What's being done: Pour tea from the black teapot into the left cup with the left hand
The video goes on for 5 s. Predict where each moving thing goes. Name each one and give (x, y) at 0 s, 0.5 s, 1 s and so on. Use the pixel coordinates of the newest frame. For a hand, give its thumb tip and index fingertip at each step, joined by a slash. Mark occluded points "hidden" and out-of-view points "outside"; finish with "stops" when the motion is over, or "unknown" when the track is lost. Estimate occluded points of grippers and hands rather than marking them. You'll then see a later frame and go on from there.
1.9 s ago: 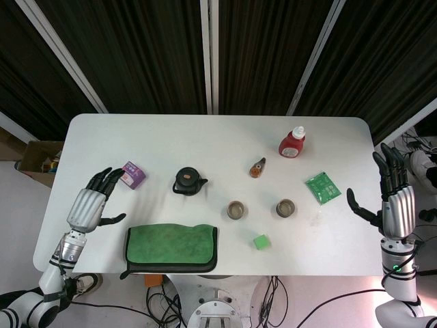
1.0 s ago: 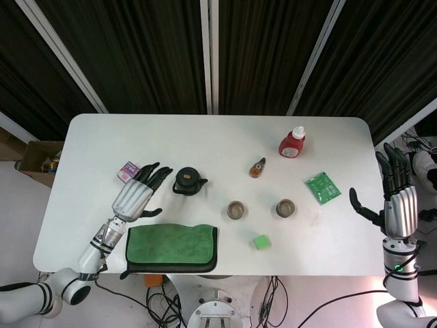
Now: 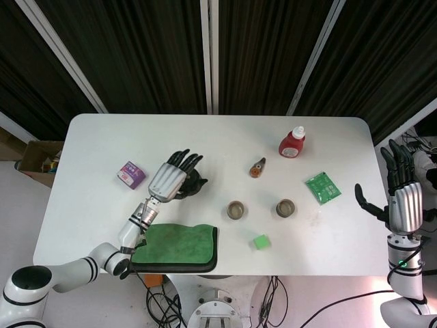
left robot hand: (192, 191)/(203, 156) (190, 178)/(203, 148) (190, 174)/(207, 142) (188, 176)/(207, 140) (189, 177)/(205, 137) (197, 176)/(205, 141) (204, 174)/(201, 151) (206, 172)/(194, 161) (208, 174)/(193, 166) (209, 176)/(193, 169) (209, 178)/(191, 171)
right robot hand: (358, 184)/(382, 148) (359, 183)/(384, 147) (356, 183)/(380, 146) (352, 183)/(375, 147) (348, 185)/(369, 149) stops

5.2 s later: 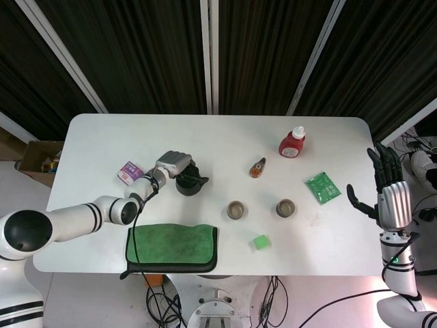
black teapot: (188, 182) (188, 182) (186, 182) (186, 184) (184, 183) (184, 181) (185, 176) (183, 172) (179, 168) (177, 166) (183, 168)
left robot hand: (208, 179)/(190, 172) (207, 181)/(188, 174) (204, 186)/(187, 175) (204, 185)/(187, 175) (203, 185)/(185, 174) (202, 182)/(185, 171) (203, 174)/(185, 165) (201, 165)/(184, 162) (196, 160)/(181, 159) (194, 159)/(180, 159) (200, 161)/(186, 161)

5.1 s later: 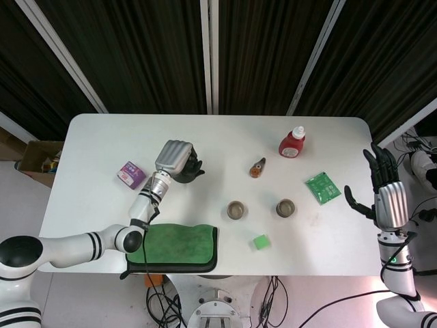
black teapot: (185, 169) (201, 179) (213, 190) (218, 193) (220, 193) (219, 193) (218, 192) (217, 192) (216, 191) stops
left robot hand: (201, 162)/(188, 161) (218, 174)/(204, 172) (230, 187)/(217, 183) (236, 192)/(223, 187) (237, 195)/(225, 189) (239, 197)/(226, 190) stops

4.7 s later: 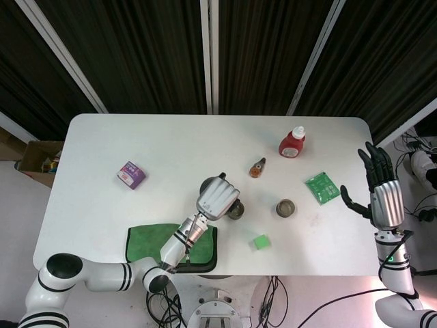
black teapot: (214, 191) (213, 190) (213, 190) (212, 190) (212, 190) (212, 190) (215, 192) (220, 193) (200, 182) (176, 181) (177, 183)
left robot hand: (239, 200)/(225, 191) (238, 200)/(224, 191) (237, 200)/(224, 191) (237, 200)/(223, 191) (237, 200)/(223, 191) (237, 200)/(223, 191) (238, 199)/(223, 191) (238, 191)/(224, 187) (214, 183)/(197, 176) (190, 181)/(174, 175) (190, 184)/(175, 177)

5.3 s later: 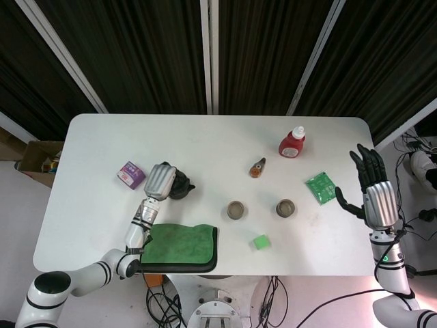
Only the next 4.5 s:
left robot hand: (190, 186)/(176, 179) (188, 188)/(174, 180) (192, 189)/(175, 181) (195, 190)/(178, 181) (197, 190)/(182, 182) (198, 191)/(184, 182) (197, 191)/(184, 182) (197, 191)/(184, 180) (188, 190)/(177, 166) (172, 189)/(164, 144)

